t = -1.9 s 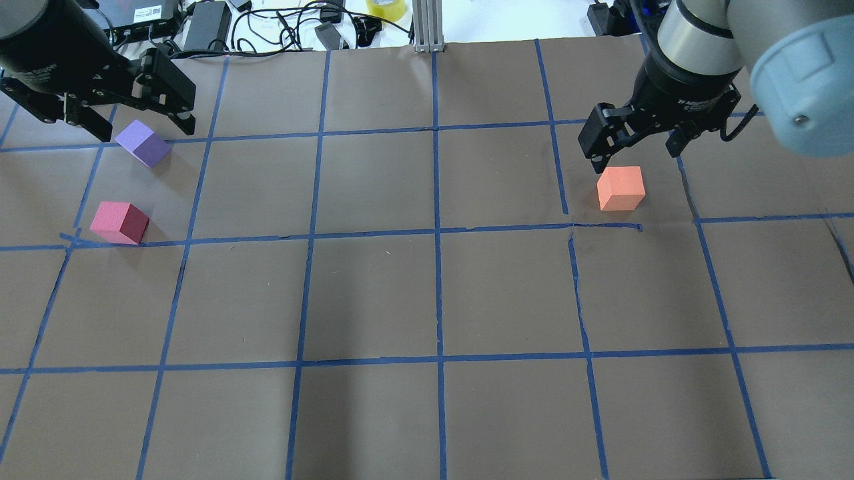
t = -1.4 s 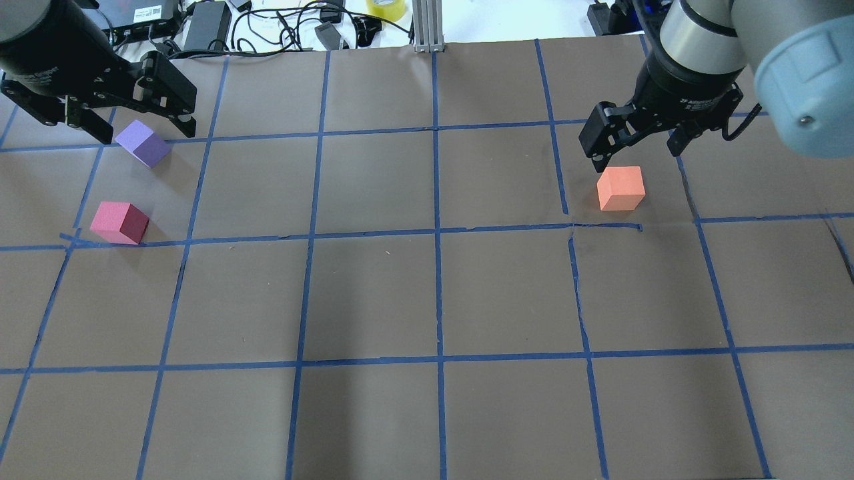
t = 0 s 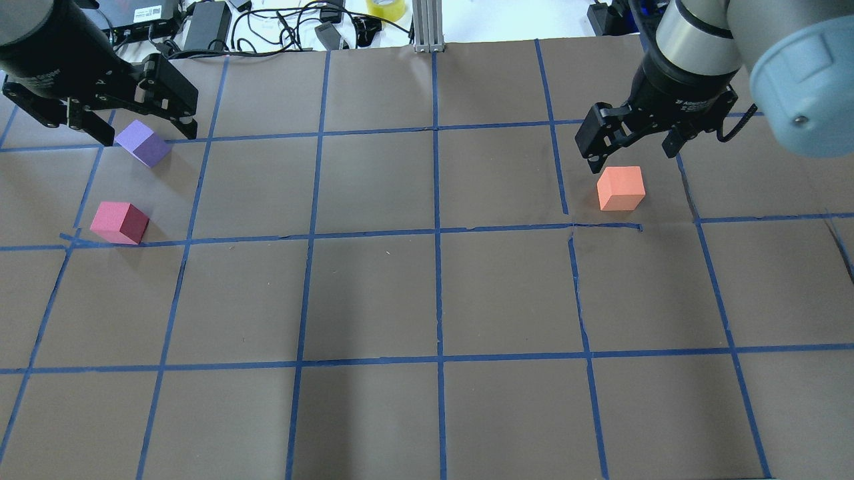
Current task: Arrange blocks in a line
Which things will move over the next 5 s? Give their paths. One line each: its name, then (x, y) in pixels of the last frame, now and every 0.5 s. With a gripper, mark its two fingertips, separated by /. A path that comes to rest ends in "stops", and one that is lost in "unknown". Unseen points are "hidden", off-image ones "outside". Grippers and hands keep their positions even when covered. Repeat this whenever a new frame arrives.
orange block: (621, 188) (621, 188) (621, 188) (621, 188) (621, 188) (621, 188) (621, 188) (621, 188) (621, 188) (621, 186) (609, 162)
robot's right gripper: (596, 165)/(664, 152) (595, 163)/(664, 153) (597, 159)/(667, 151) (622, 145)/(689, 142) (620, 137)/(679, 133) (613, 144)/(664, 140) (610, 168)/(658, 165) (606, 179)/(653, 177) (603, 187)/(648, 185) (606, 189)/(638, 188) (592, 161)/(622, 161)

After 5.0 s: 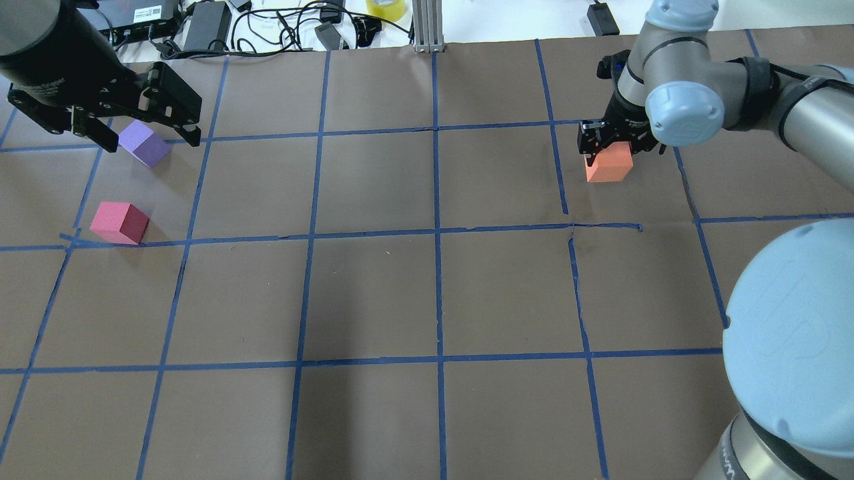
orange block: (608, 161) (531, 156) (454, 150) (426, 158) (408, 169) (404, 172) stops
robot's left gripper: (119, 146)/(195, 139) (122, 146)/(197, 140) (125, 147)/(199, 140) (133, 143)/(208, 138) stops
robot's right gripper: (591, 161)/(621, 160) (507, 141)/(537, 141) (433, 147)/(462, 148) (403, 160)/(431, 162) (394, 171)/(421, 174) (384, 164)/(428, 168) (412, 128)/(462, 134) (512, 87)/(574, 89) (598, 111)/(668, 108) (599, 137)/(668, 134) (599, 148)/(669, 145)

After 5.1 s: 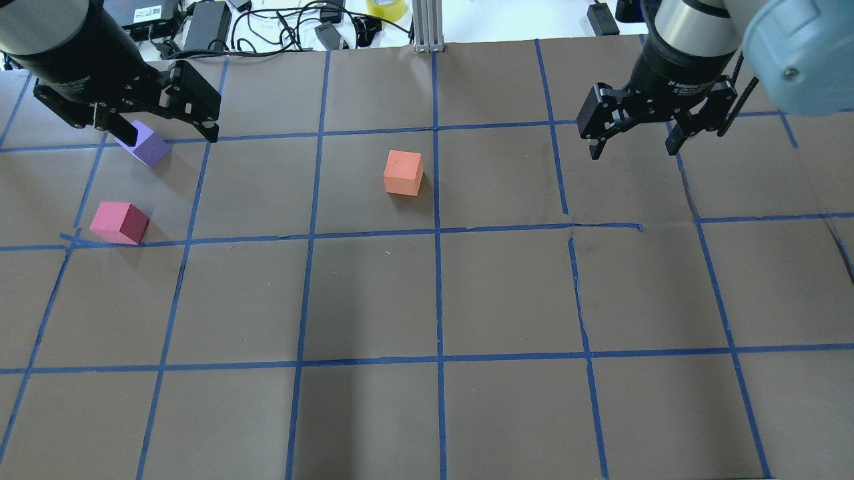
robot's left gripper: (139, 140)/(213, 136) (142, 146)/(216, 142) (137, 134)/(211, 129) (160, 122)/(226, 113) (303, 135)/(355, 123) (383, 162)/(429, 154) (398, 173)/(442, 168) (391, 167)/(436, 166) (379, 166)/(423, 169) (377, 161)/(422, 164) (377, 159)/(422, 162)
robot's right gripper: (597, 153)/(667, 150) (593, 172)/(664, 167) stops

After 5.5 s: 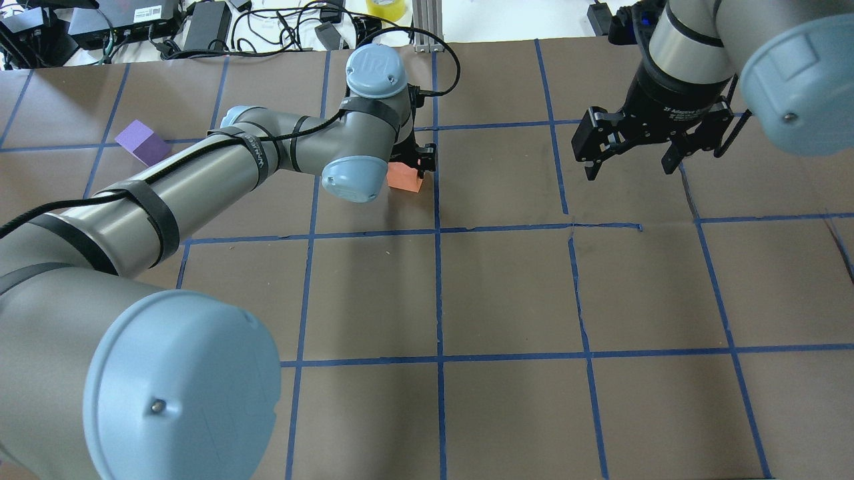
orange block: (404, 171) (386, 163) (304, 141) (212, 133) (148, 146) (122, 160) (129, 168) (124, 175) (121, 182) (124, 189) (127, 193)
robot's left gripper: (380, 168)/(422, 171) (381, 166)/(407, 170) (283, 138)/(309, 140) (167, 134)/(194, 137) (121, 153)/(145, 157) (104, 163)/(129, 165) (112, 173)/(136, 175) (105, 182)/(129, 182) (110, 191)/(134, 191) (102, 194)/(139, 193) (79, 165)/(126, 166)

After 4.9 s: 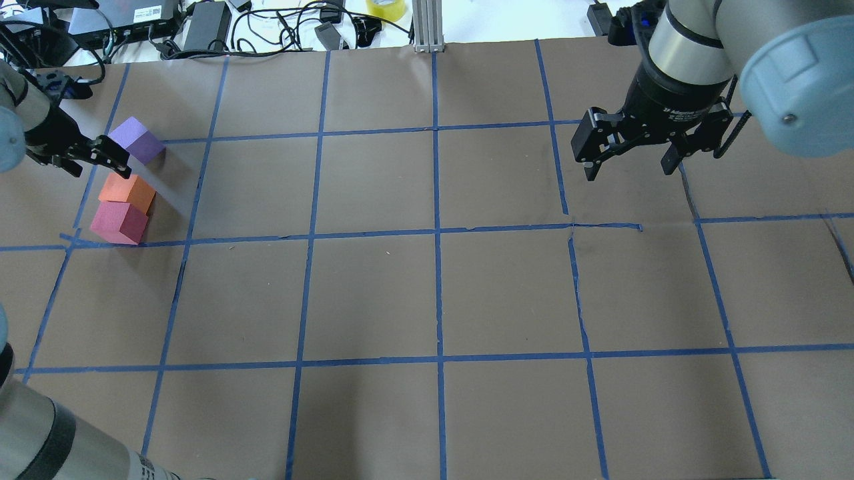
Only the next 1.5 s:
robot's left gripper: (85, 177)/(130, 177) (88, 129)/(145, 133) (176, 154)/(247, 158) (201, 152)/(276, 152)

